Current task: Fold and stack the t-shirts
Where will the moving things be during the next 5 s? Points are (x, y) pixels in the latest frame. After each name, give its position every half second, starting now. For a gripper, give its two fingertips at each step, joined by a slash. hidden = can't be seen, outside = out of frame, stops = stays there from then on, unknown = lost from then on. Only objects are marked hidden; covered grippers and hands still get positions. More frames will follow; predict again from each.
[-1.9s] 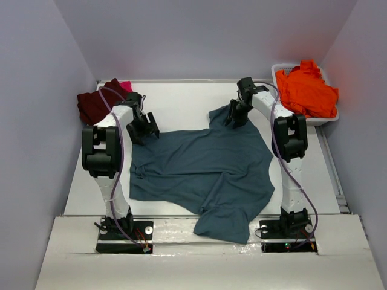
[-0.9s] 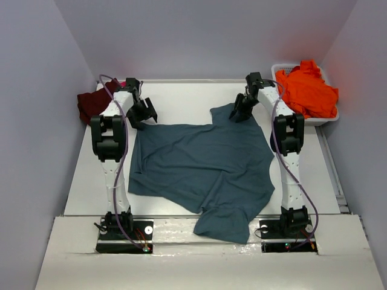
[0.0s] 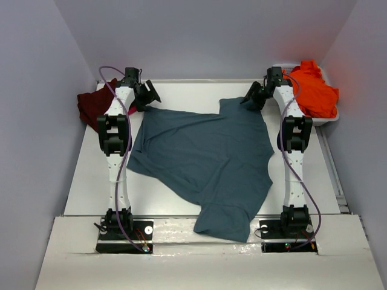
teal t-shirt: (207, 159) (207, 159) (207, 159) (207, 159) (207, 156) (208, 149) stops
robot's left gripper: (148, 110)/(160, 102) (142, 97)/(155, 90) (145, 114)/(159, 108) (148, 127)/(162, 123) (149, 124)/(162, 120) (146, 119)/(160, 113) (143, 115)/(156, 109) (138, 114)/(152, 108) (135, 112)/(150, 105) (156, 138)/(171, 134) (153, 140)/(168, 135)
robot's right gripper: (242, 103)/(249, 109) (245, 103)/(253, 109) (243, 122)/(252, 128) (247, 139)/(257, 144) (246, 134)/(254, 139) (247, 121)/(255, 126) (249, 120)/(257, 126) (250, 122)/(259, 127) (255, 116)/(264, 121) (229, 150)/(239, 154) (231, 154)/(241, 158)

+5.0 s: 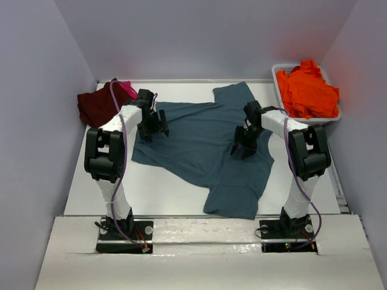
robot's left gripper: (153, 140)/(168, 136) (147, 142)/(162, 137) (142, 147)/(157, 141) (130, 148)/(144, 141) (126, 143)/(141, 135) (131, 157)/(146, 148) (130, 153)/(143, 143) (128, 153)/(140, 143) (135, 152)/(144, 144) (135, 151)/(144, 143) (137, 147)/(142, 143)
robot's right gripper: (231, 154)/(241, 158) (232, 156)/(241, 160) (232, 157)/(242, 162) (236, 158)/(246, 163) (239, 157)/(249, 162) (238, 153)/(247, 158) stops

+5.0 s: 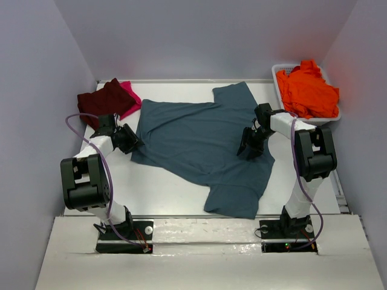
robot's left gripper: (137, 147)/(142, 143) (139, 148)/(141, 146) (139, 153)/(139, 153) (138, 162)/(138, 162) (143, 174)/(143, 174) (140, 170)/(140, 170) (132, 174)/(132, 174) (128, 179)/(131, 174) (121, 175)/(130, 162) (131, 151)/(140, 143) (144, 125)/(153, 119)

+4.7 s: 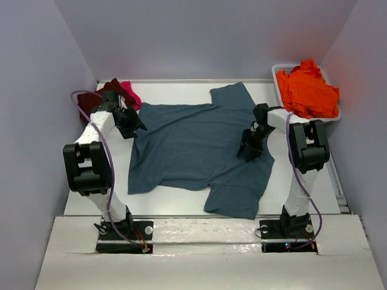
teal t-shirt: (204, 150) (204, 150) (204, 150) (204, 150) (201, 146) (201, 142) stops
robot's left gripper: (137, 136)/(146, 129) (150, 125)/(159, 120) (153, 120)/(161, 115) (149, 117)/(158, 112) (146, 111)/(154, 105) (147, 104)/(154, 98) (147, 103)/(154, 97) (148, 107)/(156, 101) (150, 102)/(158, 97) (149, 105)/(158, 99) (149, 105)/(158, 100)
robot's right gripper: (238, 157)/(247, 161) (242, 164)/(251, 168) (240, 159)/(249, 164) (233, 141)/(241, 146) (229, 134)/(236, 139) (228, 125)/(236, 130) (241, 124)/(250, 130) (247, 166)/(257, 170) (250, 188)/(261, 193) (247, 186)/(257, 191) (248, 188)/(252, 190)

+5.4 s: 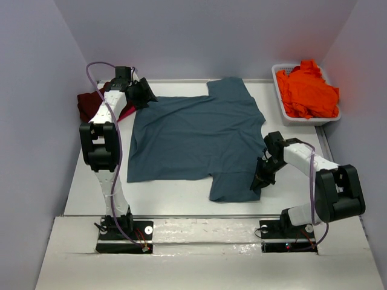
robot's left gripper: (149, 105)/(158, 100) (148, 106)/(157, 101) (148, 106)/(157, 101) (148, 107)/(157, 101) (148, 107)/(157, 102) (148, 107)/(157, 102) (148, 107)/(157, 102) (148, 108)/(157, 102) (148, 115)/(157, 110) (146, 123)/(156, 118) (155, 136)/(165, 134)
robot's right gripper: (250, 189)/(251, 190) (250, 195)/(252, 196) (249, 197)/(254, 200) (247, 190)/(251, 192) (247, 189)/(251, 191) (247, 205)/(251, 207) (249, 212)/(253, 215) (249, 213)/(253, 216) (239, 164)/(244, 167) (232, 135)/(236, 137) (237, 143)/(242, 144)

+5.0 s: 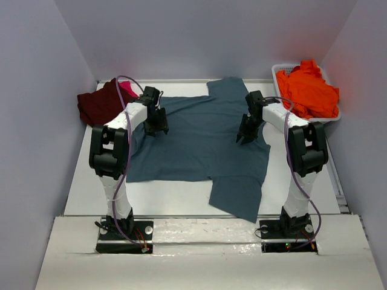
teal t-shirt: (202, 143) (202, 144) (203, 144) (207, 148) (209, 150) (210, 152) (210, 152) (209, 151) (209, 152) (209, 155) (210, 158)
robot's left gripper: (155, 135)/(166, 133) (149, 144)/(160, 142) (149, 151)/(161, 149) (159, 157)/(171, 156) (163, 164)/(175, 163) (164, 170)/(177, 167) (156, 165)/(169, 160) (154, 158)/(166, 153) (153, 156)/(164, 149) (152, 164)/(163, 157) (149, 172)/(160, 164)
robot's right gripper: (237, 142)/(241, 144) (241, 151)/(246, 153) (245, 153)/(249, 155) (250, 161)/(255, 162) (255, 168)/(260, 170) (256, 177)/(262, 178) (249, 165)/(254, 167) (243, 164)/(248, 166) (242, 168)/(247, 170) (245, 178)/(250, 180) (250, 189)/(255, 191)

